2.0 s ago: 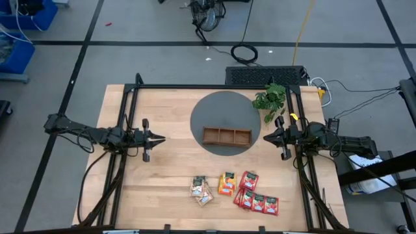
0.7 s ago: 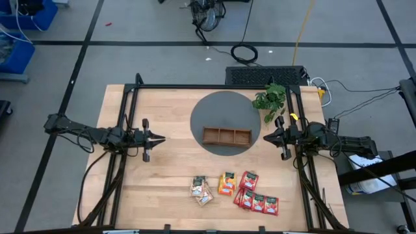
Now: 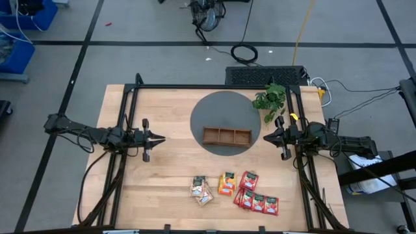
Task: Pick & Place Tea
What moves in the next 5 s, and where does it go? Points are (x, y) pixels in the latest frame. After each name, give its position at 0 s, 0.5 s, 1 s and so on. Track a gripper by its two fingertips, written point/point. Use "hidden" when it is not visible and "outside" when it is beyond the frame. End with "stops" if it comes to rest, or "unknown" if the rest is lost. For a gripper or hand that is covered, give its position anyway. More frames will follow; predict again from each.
robot's left gripper: (167, 139)/(167, 141) (167, 139)/(167, 141) (167, 139)/(167, 141) (167, 139)/(167, 141) (167, 139)/(167, 141) (167, 139)/(167, 141) (167, 139)/(167, 141) (167, 139)/(167, 141) (167, 143)/(167, 145) (164, 134)/(164, 136) (196, 145)/(196, 147)

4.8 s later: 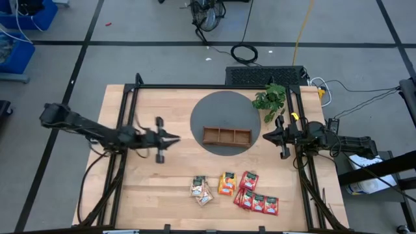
robot's left gripper: (183, 139)/(183, 141) (209, 158)/(209, 160) (226, 177)/(226, 180) (242, 183)/(241, 186) (246, 186)/(246, 186) (248, 185)/(248, 185) (249, 185)/(248, 185) (248, 181)/(248, 181) (249, 176)/(249, 176) (252, 175)/(251, 176) (243, 186)/(243, 186)
robot's right gripper: (261, 137)/(261, 137) (264, 142)/(264, 142) (263, 161)/(263, 161) (265, 172)/(265, 172) (263, 173)/(263, 173) (259, 174)/(259, 174) (257, 177)/(257, 175) stops

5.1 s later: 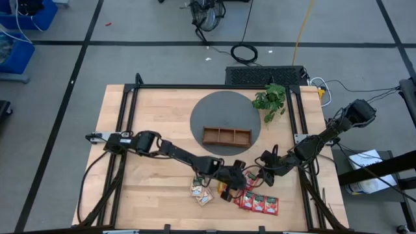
red tea bag: (250, 180) (251, 180) (253, 181) (254, 181) (254, 181) (255, 179) (252, 170) (250, 164) stops
robot's left gripper: (245, 184)/(245, 185) (247, 184)/(246, 184) (249, 180)/(248, 180) (249, 180)/(249, 180) (250, 174)/(250, 176) (246, 168)/(245, 170) (242, 169)/(241, 171) (248, 156)/(248, 162) (248, 157)/(247, 169) (248, 160)/(247, 164) (247, 160)/(247, 160)
robot's right gripper: (256, 177)/(257, 174) (256, 179)/(257, 176) (257, 180)/(258, 177) (257, 181)/(257, 177) (256, 176)/(256, 175) (254, 174)/(254, 174) (254, 165)/(254, 165) (252, 164)/(252, 164) (248, 163)/(248, 163) stops

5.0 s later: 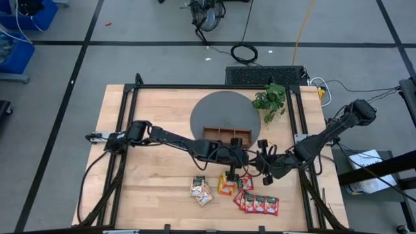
red tea bag: (249, 162) (250, 160) (251, 158) (253, 156) (254, 155) (256, 154) (256, 154) (253, 153) (246, 144) (241, 131) (242, 132)
robot's left gripper: (247, 160)/(247, 160) (250, 158)/(250, 158) (251, 157)/(251, 157) (254, 153)/(254, 153) (252, 153)/(252, 153) (253, 153)/(253, 153) (250, 153)/(249, 154) (219, 149)/(218, 153) (192, 155)/(192, 155) stops
robot's right gripper: (248, 162)/(248, 161) (256, 164)/(256, 156) (262, 159)/(261, 150) (256, 158)/(256, 150) (255, 157)/(255, 149) (253, 155)/(253, 150) (253, 153)/(253, 153) (252, 154)/(252, 154) (244, 146)/(244, 146) (242, 127)/(242, 127) (243, 129)/(243, 129)

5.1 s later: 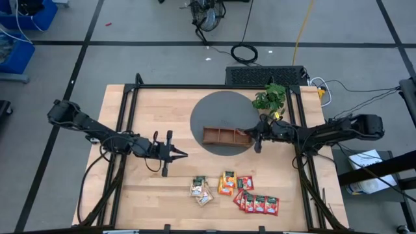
robot's left gripper: (189, 155)/(189, 156) (189, 155)/(189, 156) (189, 155)/(189, 157) (189, 154)/(189, 156) (189, 155)/(189, 156) (189, 155)/(189, 157) (199, 163)/(198, 165) (222, 173)/(222, 175) (222, 166)/(225, 176) (221, 165)/(224, 174) (225, 167)/(227, 177)
robot's right gripper: (243, 129)/(243, 129) (241, 130)/(241, 130) (241, 127)/(242, 124) (241, 127)/(242, 123) (241, 136)/(241, 135) (243, 126)/(243, 126) (240, 160)/(240, 160) (234, 180)/(234, 180) (232, 186)/(232, 186) stops

